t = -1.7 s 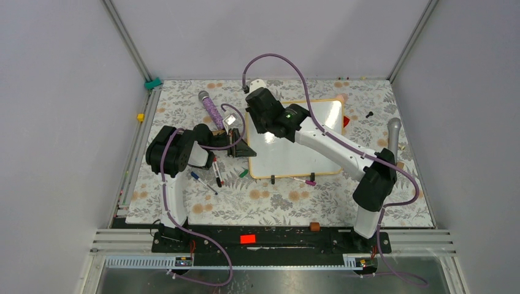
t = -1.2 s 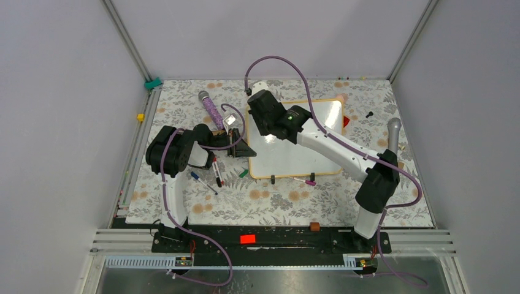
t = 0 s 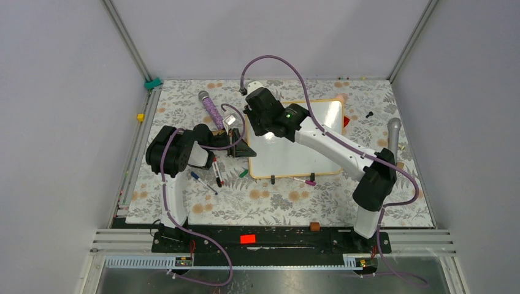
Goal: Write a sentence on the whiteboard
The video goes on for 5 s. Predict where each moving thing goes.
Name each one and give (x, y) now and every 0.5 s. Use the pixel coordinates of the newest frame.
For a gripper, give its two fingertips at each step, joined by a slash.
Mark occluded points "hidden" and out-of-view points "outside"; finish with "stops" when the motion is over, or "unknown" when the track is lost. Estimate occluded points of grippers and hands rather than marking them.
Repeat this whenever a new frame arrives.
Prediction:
robot's right gripper: (255, 126)/(257, 126) (263, 125)/(264, 124) (274, 129)/(276, 128) (282, 130)/(284, 129) (272, 123)/(274, 122) (267, 122)/(269, 121) (260, 128)/(261, 127) stops

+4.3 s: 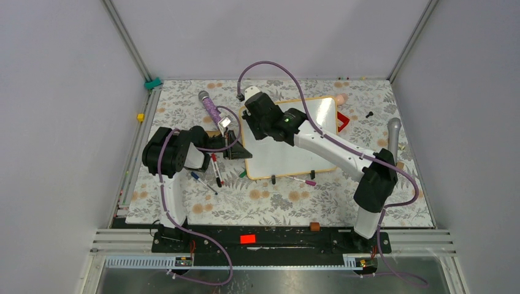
robot's right gripper: (255, 130)/(257, 129) (258, 128)/(259, 127) (256, 124)/(258, 123) (259, 119)/(261, 118) (258, 119)/(260, 118) (261, 118)/(262, 117) (262, 113)/(263, 113) (262, 119)/(264, 118) (263, 118)/(264, 116) (267, 116)/(268, 115) (262, 114)/(264, 113)

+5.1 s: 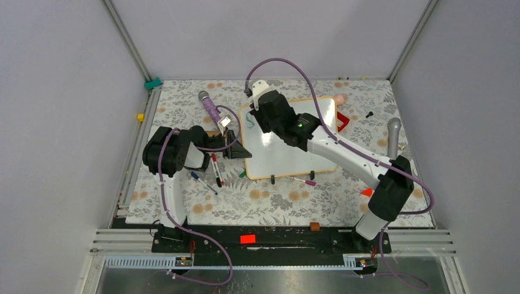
robot's right gripper: (261, 117)/(262, 116) (260, 114)/(261, 113) (259, 116)/(260, 115) (262, 121)/(264, 120) (265, 125)/(267, 124) (266, 121)/(268, 120) (269, 117)/(270, 116) (269, 120)/(270, 119) (268, 118)/(270, 117) (267, 120)/(269, 119) (269, 125)/(270, 124)

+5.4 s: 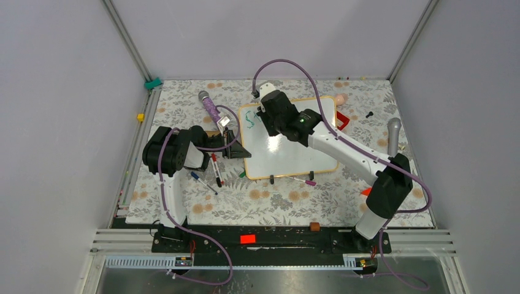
robot's right gripper: (269, 124)/(271, 124) (268, 121)/(269, 120) (269, 118)/(271, 118) (276, 117)/(278, 116) (284, 122)/(286, 122) (285, 123)/(287, 123) (285, 116)/(287, 116) (283, 117)/(285, 117) (284, 112)/(286, 112) (282, 112)/(284, 112) (278, 111)/(279, 110)

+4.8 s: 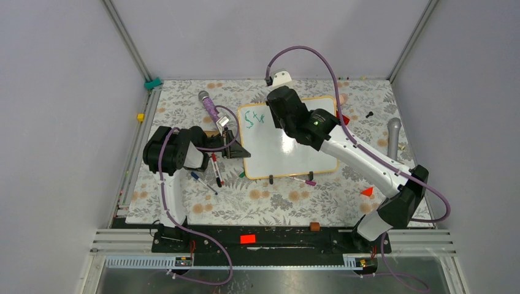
robot's right gripper: (279, 111)/(281, 111) (271, 115)/(273, 114) (269, 120)/(271, 119) (271, 119)/(272, 118) (270, 117)/(272, 117) (268, 120)/(270, 120) (273, 123)/(275, 122) (274, 117)/(276, 116) (271, 117)/(273, 116) (271, 118)/(273, 117) (276, 116)/(277, 115)

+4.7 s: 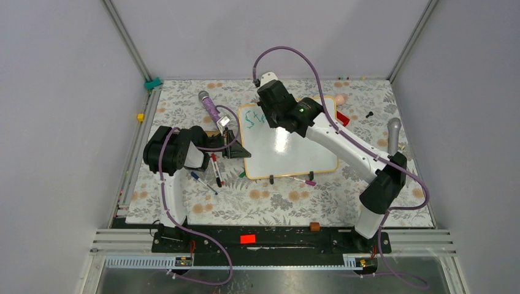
robot's right gripper: (274, 116)/(275, 115) (277, 115)/(279, 114) (279, 115)/(280, 115) (280, 120)/(281, 119) (280, 121)/(281, 120) (280, 116)/(281, 115) (282, 115)/(283, 114) (283, 121)/(285, 120) (286, 118)/(287, 118) (288, 114)/(290, 114) (289, 113)/(291, 113)

